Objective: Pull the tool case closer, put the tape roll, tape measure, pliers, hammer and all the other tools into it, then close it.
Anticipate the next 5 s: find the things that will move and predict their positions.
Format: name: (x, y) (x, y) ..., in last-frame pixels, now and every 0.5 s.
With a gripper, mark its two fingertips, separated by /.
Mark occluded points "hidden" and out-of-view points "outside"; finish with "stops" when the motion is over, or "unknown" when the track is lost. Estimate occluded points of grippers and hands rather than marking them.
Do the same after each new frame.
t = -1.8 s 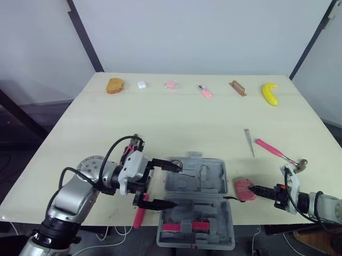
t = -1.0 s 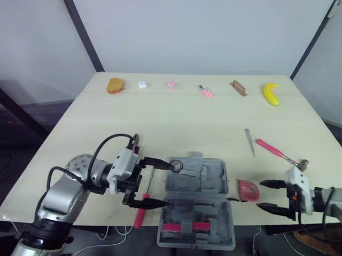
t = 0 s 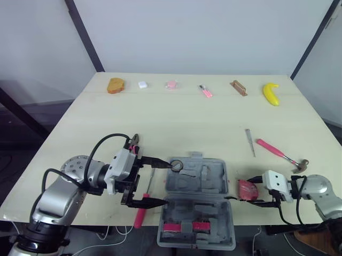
pink tape measure: (248, 190) (251, 179) (240, 170) (223, 169) (217, 170) stops
left gripper: (173, 167)/(168, 202) (170, 164)/(168, 198) (165, 158)/(168, 189) (157, 155)/(163, 184) (154, 158)/(160, 186) (154, 161)/(159, 190) (154, 162)/(159, 192) (154, 157)/(160, 187) (157, 157)/(162, 186) stops
right gripper: (246, 181)/(246, 201) (248, 170)/(250, 191) (238, 161)/(240, 182) (221, 161)/(223, 178) (215, 162)/(217, 179) (214, 163)/(216, 181) (214, 157)/(217, 173) (215, 151)/(212, 166) (213, 157)/(210, 166) (215, 163)/(212, 170) (215, 164)/(212, 173)

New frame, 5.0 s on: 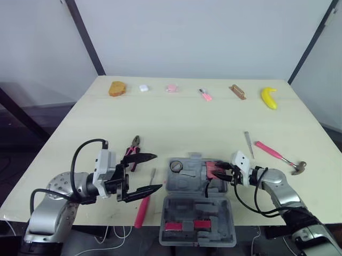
pink and black pliers: (131, 153) (131, 153) (131, 153) (131, 153) (131, 153) (131, 153) (132, 153) (133, 153) (134, 152) (137, 151) (151, 147)
left gripper: (158, 156)/(162, 185) (155, 156)/(161, 182) (123, 166)/(135, 184) (95, 175)/(112, 186) (82, 182)/(102, 190) (96, 161)/(118, 164) (115, 154)/(132, 154) (127, 150)/(141, 150) (129, 149)/(141, 149) (134, 147)/(144, 149) (151, 143)/(159, 148)
right gripper: (215, 164)/(212, 173) (215, 164)/(212, 172) (264, 174)/(253, 181) (308, 184)/(290, 190) (331, 194)/(308, 197) (287, 166)/(272, 180) (251, 145)/(242, 167) (229, 134)/(223, 161) (227, 134)/(221, 161) (224, 135)/(218, 162) (221, 136)/(216, 161)

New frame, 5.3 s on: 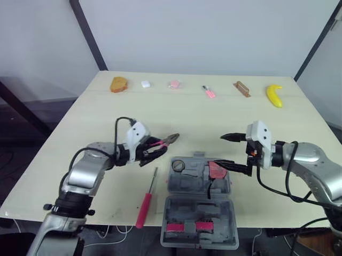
pink and black pliers: (159, 145) (200, 154) (201, 157) (203, 160) (207, 165) (206, 170) (199, 176) (193, 181) stops
left gripper: (161, 140)/(167, 148) (202, 149)/(204, 161) (205, 151)/(206, 164) (201, 154)/(201, 169) (173, 154)/(171, 177) (154, 156)/(151, 182) (146, 158)/(142, 186) (140, 160)/(135, 188) (141, 160)/(137, 189) (142, 161)/(138, 190) (143, 162)/(139, 192)
right gripper: (220, 137)/(214, 161) (212, 145)/(209, 169) (211, 150)/(209, 168) (211, 155)/(210, 167) (217, 159)/(215, 171) (217, 165)/(216, 176) (211, 171)/(210, 181) (206, 176)/(206, 186) (201, 172)/(203, 185) (191, 169)/(195, 182) (191, 177)/(192, 182)

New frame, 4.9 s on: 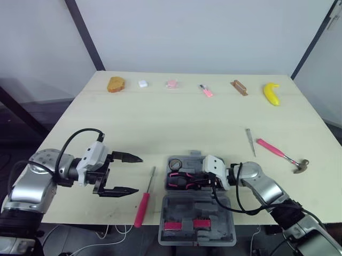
pink and black pliers: (192, 182) (192, 182) (192, 182) (192, 182) (192, 182) (192, 182) (192, 182) (192, 182) (192, 181) (192, 179) (192, 175)
grey tool case: (197, 202) (197, 202) (197, 202) (197, 202) (197, 202) (197, 202) (197, 202) (197, 202) (197, 201) (196, 198) (195, 193)
black tape roll: (176, 166) (176, 166) (176, 166) (176, 166) (176, 166) (176, 166) (176, 166) (176, 166) (176, 165) (176, 162) (176, 158)
left gripper: (143, 161)/(139, 190) (143, 168)/(138, 197) (146, 168)/(146, 195) (120, 173)/(126, 194) (112, 174)/(121, 193) (118, 173)/(126, 194) (151, 182)/(152, 190) (162, 191)/(162, 192) (164, 192)/(164, 193) (167, 188)/(167, 189) (169, 183)/(169, 184)
right gripper: (191, 177)/(192, 181) (189, 179)/(190, 183) (206, 172)/(206, 174) (270, 171)/(261, 177) (296, 175)/(283, 185) (296, 183)/(283, 197) (252, 181)/(249, 191) (229, 191)/(229, 193) (223, 194)/(224, 195) (222, 192)/(223, 193) (221, 188)/(222, 189)

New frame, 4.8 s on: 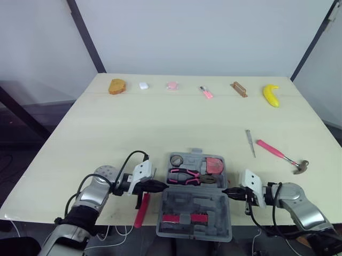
pink tape measure: (214, 165) (214, 159) (214, 155) (212, 152) (211, 150) stops
pink and black pliers: (192, 178) (192, 171) (193, 165) (192, 163) (191, 162) stops
grey tool case: (195, 196) (195, 188) (196, 182) (196, 179) (194, 177) stops
black tape roll: (176, 161) (177, 155) (178, 151) (177, 149) (176, 148) stops
left gripper: (169, 186)/(168, 187) (170, 179)/(170, 180) (172, 173)/(171, 174) (171, 171)/(171, 172) (170, 170)/(170, 171) stops
right gripper: (222, 191)/(222, 192) (221, 183)/(221, 184) (220, 177)/(221, 178) (219, 174)/(220, 175) (218, 172)/(219, 173) (218, 171)/(218, 172) (217, 170)/(218, 171) (217, 170)/(217, 171) (216, 169)/(217, 170) (217, 169)/(217, 170) (219, 169)/(220, 171)

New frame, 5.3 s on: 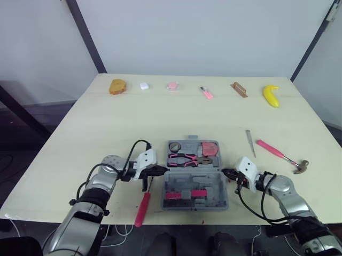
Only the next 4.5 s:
left gripper: (170, 169)/(169, 171) (171, 169)/(170, 171) (172, 169)/(172, 170) (175, 169)/(174, 171) (173, 170)/(173, 171) (170, 171)/(169, 172) (166, 170)/(165, 171) (142, 169)/(143, 170) (119, 167)/(120, 169) (84, 181)/(101, 188)
right gripper: (221, 170)/(221, 171) (226, 170)/(227, 172) (226, 170)/(226, 172) (226, 170)/(226, 171) (226, 170)/(226, 171) (224, 171)/(225, 172) (225, 171)/(225, 173) (254, 175)/(254, 176) (283, 178)/(282, 180) (332, 193)/(318, 197)

